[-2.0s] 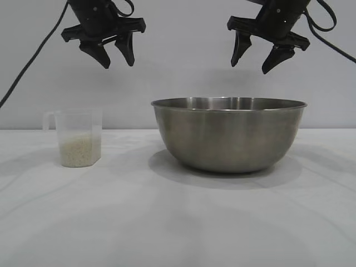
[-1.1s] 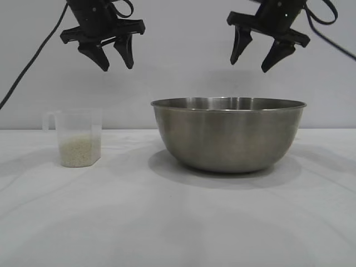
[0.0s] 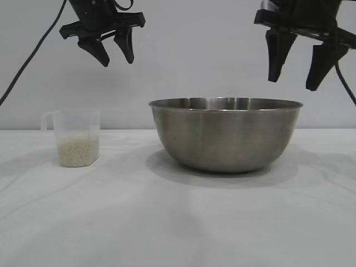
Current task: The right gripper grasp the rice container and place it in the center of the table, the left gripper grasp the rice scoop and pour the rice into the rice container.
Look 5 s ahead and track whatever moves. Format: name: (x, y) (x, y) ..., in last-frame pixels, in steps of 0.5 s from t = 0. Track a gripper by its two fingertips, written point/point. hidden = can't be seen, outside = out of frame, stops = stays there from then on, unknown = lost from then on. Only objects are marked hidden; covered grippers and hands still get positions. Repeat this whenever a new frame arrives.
stainless steel bowl: (227, 133) (227, 133) (227, 133) (223, 133) (196, 135) stops
right gripper: (273, 81)/(310, 90) (271, 85)/(310, 95) (269, 120)/(304, 129) (280, 118)/(293, 120) (258, 120)/(266, 121) (239, 122)/(272, 132) (247, 85)/(289, 94) (291, 80)/(335, 83) outside outside outside

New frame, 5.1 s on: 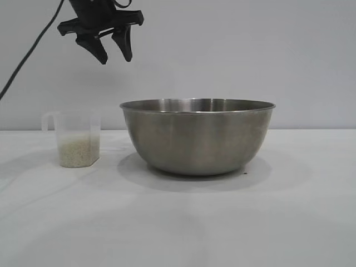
clear plastic measuring cup: (77, 138) (77, 138) (77, 138) (77, 138) (77, 138) (77, 138) (77, 138) (77, 138) (78, 138) (86, 137) (92, 136)
left gripper: (104, 63)/(129, 61) (103, 51)/(128, 48) (86, 27)/(113, 25) (40, 36)/(72, 36) (5, 56)/(39, 56) (21, 100)/(37, 93) (37, 141)/(34, 127) (42, 148)/(30, 129) (59, 138)/(46, 124) (80, 132)/(66, 121) (93, 123)/(79, 115)

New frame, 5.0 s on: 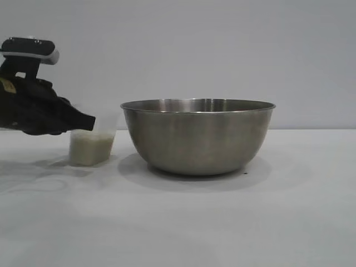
clear plastic measuring cup: (92, 136) (119, 88) (145, 39) (147, 57) (163, 59) (169, 25) (135, 25) (91, 64) (84, 117) (84, 134) (87, 136)
left gripper: (93, 123)/(79, 115) (123, 66)/(112, 60) (152, 8)/(145, 6) (174, 28)/(172, 35) (197, 31)/(193, 38) (199, 2)/(197, 8) outside (94, 52)/(86, 48) (90, 108)/(79, 101) (86, 125)/(73, 114) (79, 128)/(61, 113)

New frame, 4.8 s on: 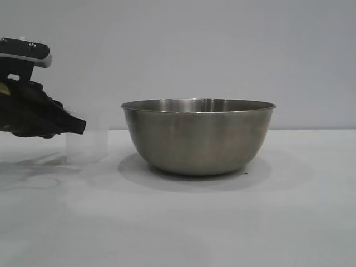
left gripper: (84, 127)/(66, 113) (72, 130)/(55, 114) (51, 45)/(40, 33) outside outside outside outside outside outside outside outside

